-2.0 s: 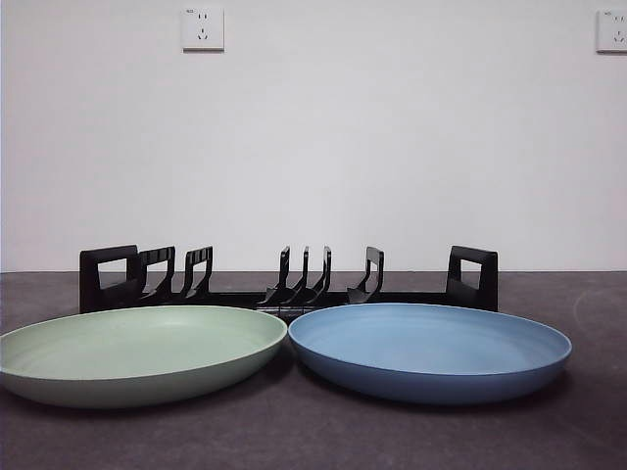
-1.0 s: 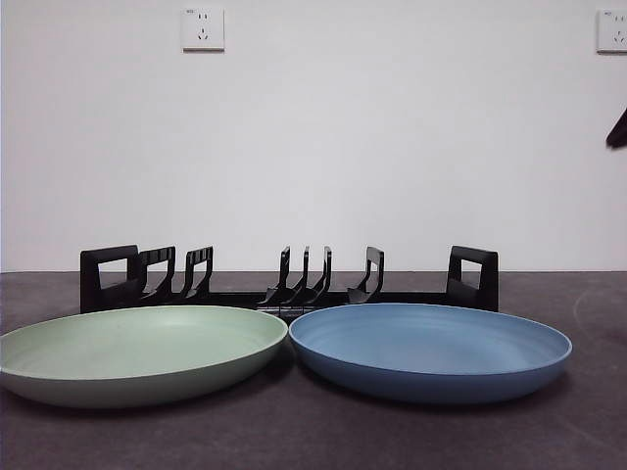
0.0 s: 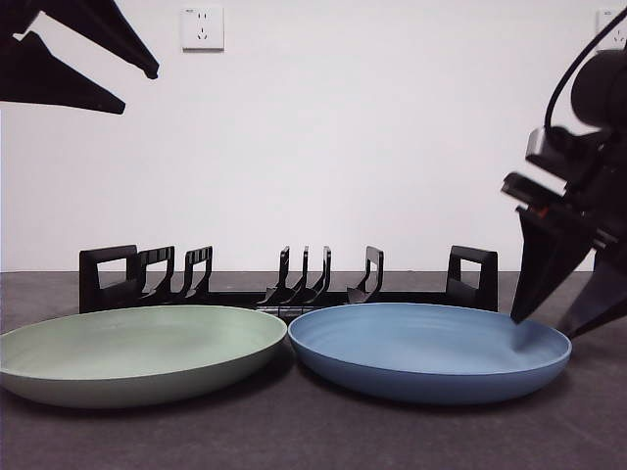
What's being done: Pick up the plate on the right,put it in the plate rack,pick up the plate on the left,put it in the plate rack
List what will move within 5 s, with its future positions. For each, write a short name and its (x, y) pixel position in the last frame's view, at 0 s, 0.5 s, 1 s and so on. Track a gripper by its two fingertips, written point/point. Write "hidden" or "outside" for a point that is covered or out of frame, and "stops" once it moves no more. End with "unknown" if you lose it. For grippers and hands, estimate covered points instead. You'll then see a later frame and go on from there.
blue plate: (429, 352) (432, 329) (422, 201) (408, 170) (392, 162) (308, 130) (215, 124) (194, 158) (195, 188) (186, 213) (183, 221)
left gripper: (155, 76)/(123, 110) (177, 73)/(147, 103) (280, 80)/(261, 95) (358, 174)/(345, 185) (389, 174)/(377, 183) (345, 98)/(335, 107) (244, 64)/(240, 72) (214, 95)/(211, 102) (219, 124)/(217, 130) (219, 149)/(217, 155) (219, 117)/(187, 140)
right gripper: (515, 321)/(562, 337) (530, 318)/(541, 318) (520, 190)/(531, 193) (507, 151)/(517, 156) (496, 110)/(520, 124) (484, 45)/(528, 71) (489, 32)/(533, 59) (491, 33)/(534, 60) (491, 33)/(535, 60) (490, 31)/(533, 57) (433, 25)/(472, 62)

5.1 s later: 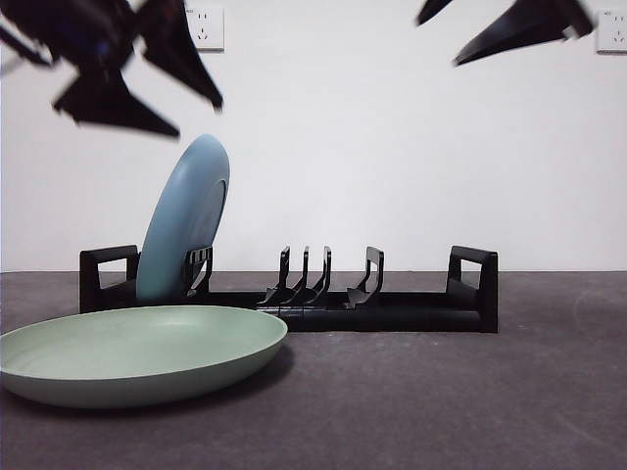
green plate: (140, 355) (140, 355) (134, 354) (156, 289) (246, 173) (314, 145) (355, 149) (415, 136) (395, 102) (355, 145) (358, 203)
left gripper: (219, 107)/(179, 135) outside outside outside outside (331, 125)/(313, 135) (388, 177)/(375, 186) (446, 104)/(437, 114) (421, 21)/(418, 28) (376, 75)/(373, 82) (382, 146)/(379, 153)
right gripper: (418, 23)/(456, 64) (283, 222)/(330, 254) (267, 325)/(293, 334) (288, 286)/(298, 287) (364, 169)/(373, 169) (417, 140)/(425, 140) (443, 84)/(463, 93) (470, 0)/(510, 25) outside outside outside

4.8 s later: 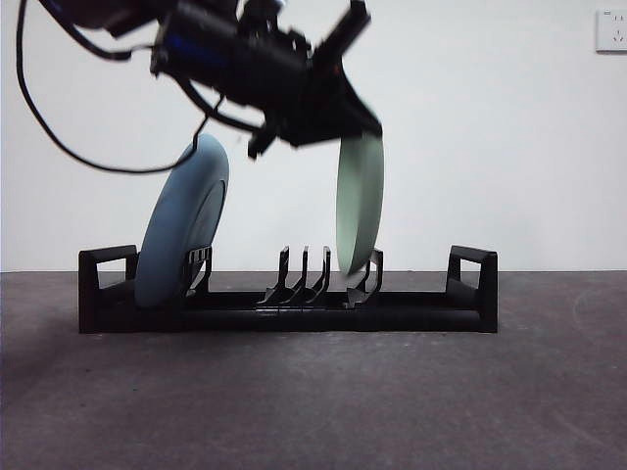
green plate: (360, 192) (356, 221) (362, 224) stops
left gripper: (382, 129)/(379, 136) (381, 172)/(379, 179) (337, 73)/(309, 83) (310, 12)/(266, 24) outside outside (10, 14)/(4, 26) outside outside outside outside

